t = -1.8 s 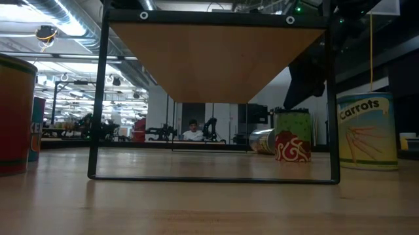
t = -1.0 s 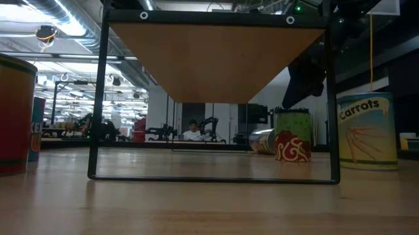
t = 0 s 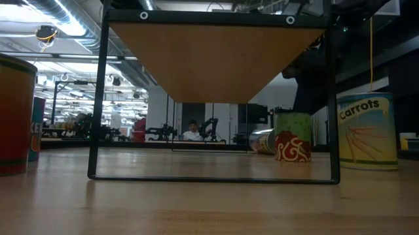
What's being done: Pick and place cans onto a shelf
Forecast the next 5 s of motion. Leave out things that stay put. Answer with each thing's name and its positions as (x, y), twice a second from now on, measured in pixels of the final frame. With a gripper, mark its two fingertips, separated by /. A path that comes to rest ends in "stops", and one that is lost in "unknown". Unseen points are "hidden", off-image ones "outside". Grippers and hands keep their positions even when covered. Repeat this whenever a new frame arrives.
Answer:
green and red can: (293, 136) (293, 136) (297, 126) (306, 84) hidden hidden hidden hidden hidden hidden hidden
robot's left gripper: (147, 18)/(147, 15) (147, 18)/(147, 15) (147, 18)/(147, 15) (147, 18)/(147, 15) (147, 18)/(147, 15) (147, 18)/(147, 15) (147, 18)/(147, 15) (147, 18)/(147, 15) (147, 18)/(147, 15) outside (63, 33)/(63, 28)
robot's right gripper: (294, 117)/(298, 124) (294, 122)/(296, 126) (293, 122)/(293, 123) (301, 77)/(301, 77) (260, 19)/(260, 20) (241, 55)/(241, 56) (239, 57)/(240, 59) (234, 53)/(236, 58) (234, 36)/(236, 40) (254, 36)/(253, 41) (261, 37)/(259, 41)

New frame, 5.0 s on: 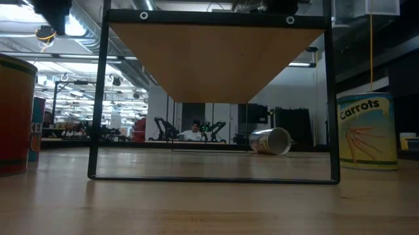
teal labelled can: (26, 129) (26, 129) (26, 129) (35, 109) (77, 58) (126, 12) hidden hidden hidden hidden hidden
robot's left gripper: (63, 33)/(63, 28) (29, 77)/(28, 74) (16, 105)/(13, 103) (23, 103)/(23, 103) (67, 39)/(67, 39) (122, 14)/(123, 14) (152, 42)/(152, 42) (164, 49)/(164, 49) (170, 47)/(171, 47) (181, 52)/(182, 51) (180, 54)/(184, 50)
robot's right gripper: (261, 37)/(259, 41) (283, 30)/(281, 33) (284, 26)/(283, 29) (294, 52)/(292, 54) (299, 89)/(298, 90) (288, 84)/(287, 85) (281, 76)/(280, 78) (280, 75)/(279, 77) (259, 82)/(258, 83) (255, 85)/(254, 85) (255, 85)/(254, 86)

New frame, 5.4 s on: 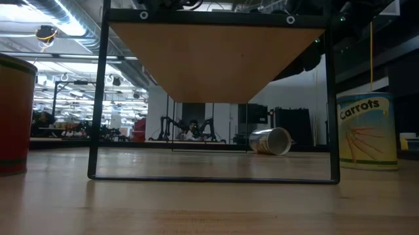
robot's left gripper: (182, 52)/(187, 48) (190, 47)/(194, 42) (190, 25)/(193, 20) outside outside (163, 31)/(164, 25) (177, 34)/(179, 29) (184, 33)/(185, 28) (185, 24)/(186, 18) (137, 13)/(137, 5) outside
robot's right gripper: (255, 85)/(254, 86) (255, 85)/(254, 86) (256, 83)/(255, 84) (258, 75)/(257, 76) (257, 75)/(257, 75) (257, 75)/(257, 75) (257, 74)/(256, 75) (257, 74)/(256, 75) (258, 70)/(257, 71) (263, 61)/(263, 62) (267, 68)/(268, 68)

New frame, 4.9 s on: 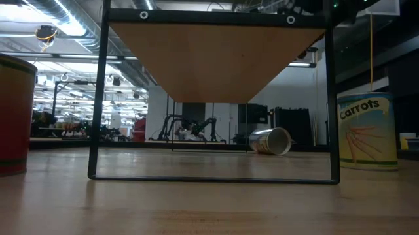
silver can with partial label: (270, 141) (270, 141) (270, 141) (270, 141) (270, 141) (268, 141) (266, 141) (261, 141) stops
robot's right gripper: (267, 69)/(268, 69) (266, 74)/(267, 76) (288, 95)/(289, 97) (297, 118)/(297, 120) (292, 138)/(292, 137) (286, 141)/(287, 140) (282, 145)/(283, 145) (274, 153)/(274, 153) (272, 155)/(273, 155) (271, 154)/(272, 154) (269, 152)/(271, 153)

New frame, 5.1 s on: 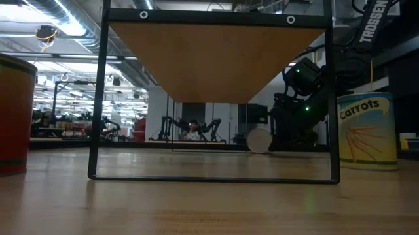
silver can with partial label: (259, 140) (263, 141) (263, 141) (263, 141) (260, 141) (255, 140) (255, 139) (254, 137) (256, 138) (263, 141) (273, 141)
robot's right gripper: (269, 152)/(270, 153) (268, 152)/(270, 153) (272, 155)/(274, 155) (271, 152)/(273, 153) (271, 149)/(273, 150) (270, 146)/(272, 146) (270, 146)/(272, 147) (270, 146)/(272, 147) (267, 121)/(269, 122) (265, 109)/(266, 110) (265, 107)/(268, 109)

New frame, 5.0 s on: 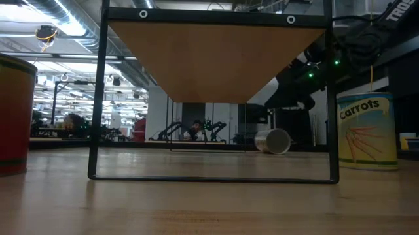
silver can with partial label: (273, 141) (282, 141) (287, 142) (284, 142) (275, 141) (266, 141) (262, 141) (258, 141) (256, 141) (258, 141) (261, 141)
robot's right gripper: (265, 107)/(268, 109) (265, 104)/(270, 107) (294, 116)/(295, 112) (298, 127)/(298, 121) (284, 141)/(285, 135) (281, 144)/(282, 140) (281, 143)/(282, 141) (280, 137)/(281, 135) (276, 123)/(277, 121) (278, 124)/(278, 124) (275, 123)/(275, 122)

